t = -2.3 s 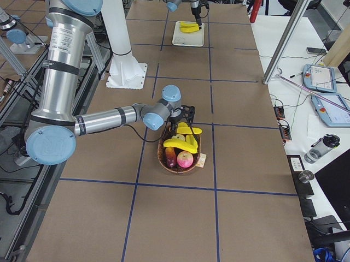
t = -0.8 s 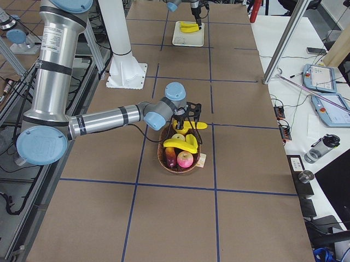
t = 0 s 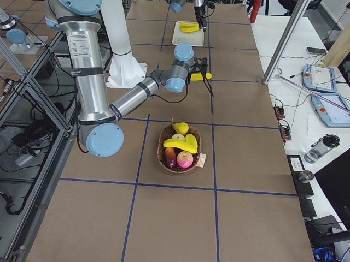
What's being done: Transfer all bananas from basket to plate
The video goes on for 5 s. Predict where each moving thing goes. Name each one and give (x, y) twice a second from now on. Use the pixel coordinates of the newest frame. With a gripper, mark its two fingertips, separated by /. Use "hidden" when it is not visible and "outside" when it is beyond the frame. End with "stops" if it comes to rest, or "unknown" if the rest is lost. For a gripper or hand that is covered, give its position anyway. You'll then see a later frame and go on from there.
yellow banana: (199, 77) (193, 65) (187, 53) (186, 53) (186, 52) (186, 52) (186, 52) (187, 49) (188, 41) (189, 34) (190, 31)
robot's left gripper: (201, 29)/(205, 32) (195, 37)/(200, 36) (187, 44)/(193, 43) (186, 49)/(192, 48) (185, 53)/(190, 52) (187, 55)/(189, 55) (187, 54)/(189, 54) (192, 52)/(194, 52) (194, 38)/(195, 40) (194, 30)/(194, 32) (193, 31)/(194, 33)
robot's right gripper: (189, 74)/(189, 80) (183, 60)/(182, 66) (178, 53)/(178, 58) (177, 51)/(177, 57) (177, 51)/(177, 57) (176, 52)/(177, 57) (176, 48)/(176, 59) (176, 45)/(176, 59) (178, 49)/(178, 63) (179, 51)/(179, 65) (179, 52)/(179, 66)

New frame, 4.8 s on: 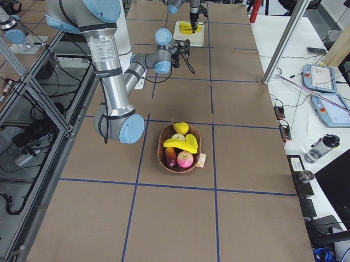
yellow banana: (180, 145) (180, 145) (180, 145) (180, 145) (180, 145) (180, 145) (180, 145) (180, 145) (184, 145) (190, 128) (198, 96)
robot's left gripper: (193, 31)/(194, 33) (193, 31)/(194, 34) (194, 29)/(196, 35) (196, 29)/(198, 35) (197, 29)/(200, 34) (198, 29)/(201, 34) (198, 29)/(201, 34) (198, 29)/(201, 34) (197, 29)/(201, 34) stops
robot's right gripper: (179, 51)/(179, 65) (179, 52)/(179, 66) (180, 53)/(180, 67) (186, 63)/(184, 77) (180, 91)/(178, 104) (173, 122)/(171, 135) (173, 133)/(170, 146) (173, 137)/(170, 149) (176, 141)/(174, 147) (184, 131)/(183, 137) (194, 96)/(194, 102)

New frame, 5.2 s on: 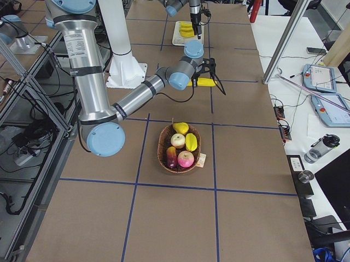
yellow banana: (202, 82) (196, 71) (190, 60) (185, 51) (185, 50) (186, 50) (189, 46) (193, 40) (190, 34) (190, 35) (190, 37)
robot's left gripper: (196, 35)/(200, 39) (193, 41)/(198, 40) (190, 44)/(195, 42) (188, 50)/(193, 48) (186, 53)/(190, 51) (188, 54)/(190, 53) (191, 52)/(193, 52) (198, 42)/(200, 42) (194, 34)/(196, 35) stops
robot's right gripper: (194, 80)/(195, 86) (186, 55)/(186, 61) (178, 48)/(178, 54) (176, 47)/(176, 53) (177, 47)/(177, 53) (177, 46)/(177, 52) (177, 41)/(177, 55) (179, 42)/(179, 56) (181, 49)/(180, 63) (181, 52)/(180, 65) (183, 52)/(182, 66)

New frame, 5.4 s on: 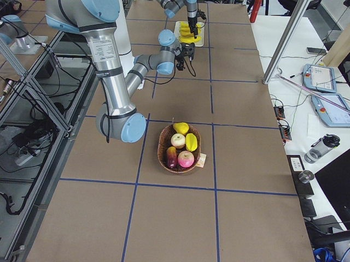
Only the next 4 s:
robot's left gripper: (192, 33)/(196, 38) (196, 23)/(198, 28) (201, 2)/(201, 8) outside stops
robot's right gripper: (186, 55)/(184, 68) (193, 68)/(193, 80) (200, 98)/(205, 112) (193, 141)/(198, 159) (191, 152)/(195, 172) (187, 166)/(188, 186) (187, 170)/(188, 190) stops

